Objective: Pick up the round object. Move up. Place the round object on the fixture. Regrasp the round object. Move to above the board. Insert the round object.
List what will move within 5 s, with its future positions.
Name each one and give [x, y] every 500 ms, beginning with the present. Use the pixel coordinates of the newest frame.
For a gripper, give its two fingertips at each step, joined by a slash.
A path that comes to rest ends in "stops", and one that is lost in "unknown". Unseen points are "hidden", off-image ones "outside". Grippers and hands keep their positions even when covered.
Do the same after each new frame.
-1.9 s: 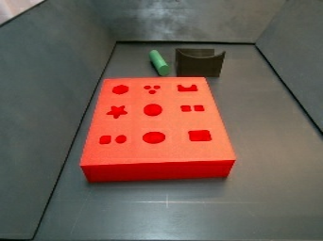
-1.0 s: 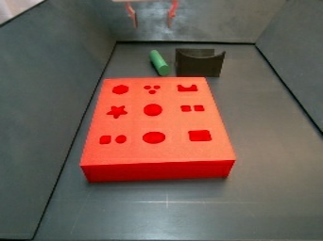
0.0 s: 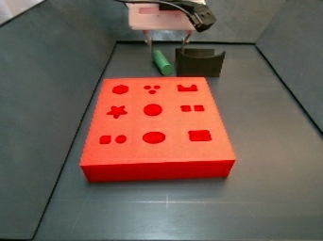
green cylinder: [162, 62] [162, 62] [161, 62] [160, 62] [163, 62] [161, 62] [153, 62] [151, 61] [151, 54] [151, 38] [150, 20]
gripper: [182, 52]/[155, 53] [183, 60]/[156, 61] [172, 57]/[146, 57] [169, 56]/[143, 56] [169, 59]/[142, 60] [163, 61]/[148, 61] [160, 60]/[149, 60] [159, 57]/[148, 58] [159, 52]/[148, 52] [160, 38]/[148, 39] [161, 19]/[148, 19]

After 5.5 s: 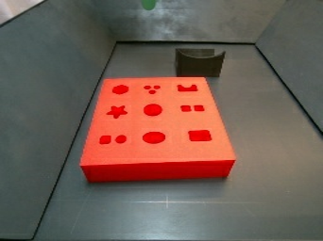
green cylinder: [149, 2] [163, 5] [180, 6] [195, 4] [203, 2] [203, 2] [202, 13] [201, 37] [201, 51] stops
gripper: outside [173, 2]/[157, 3] [188, 4]/[172, 4] [202, 4]/[185, 5] [208, 5]/[193, 5] [210, 4]/[195, 3] [207, 24]/[193, 23] [205, 49]/[192, 48] [205, 63]/[192, 62] [215, 53]/[187, 52] [219, 32]/[189, 31]

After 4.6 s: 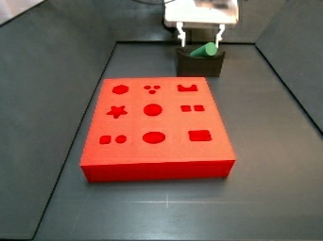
gripper: [216, 50]/[187, 49] [220, 28]/[189, 28] [228, 7]/[192, 4] [231, 3]/outside [230, 2]/outside outside outside outside [220, 8]/[186, 6] [215, 32]/[184, 31] [212, 49]/[183, 49]

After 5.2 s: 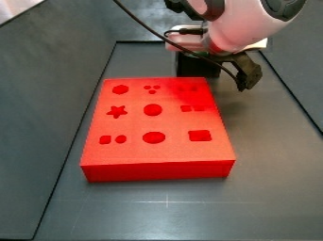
green cylinder: [201, 53] [203, 49] [206, 39] hidden hidden hidden hidden [155, 0] [153, 1] [152, 2] [152, 6]
gripper: [213, 54]/[184, 53] [207, 54]/[190, 54] [211, 40]/[197, 40] [220, 16]/[204, 16] outside outside outside outside outside outside outside

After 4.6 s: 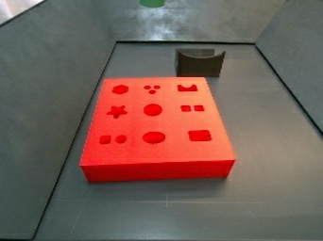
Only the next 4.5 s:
green cylinder: [152, 2] [151, 8] [155, 28] [159, 52] [162, 70] [163, 80] [161, 83] [156, 84] [154, 89] [153, 98]
gripper: outside outside [173, 14]/[143, 12] [176, 48]/[149, 46] [179, 71]/[154, 70] [176, 79]/[153, 78] [175, 79]/[153, 78] [168, 80]/[146, 78] [167, 83]/[145, 82] [165, 94]/[144, 92]

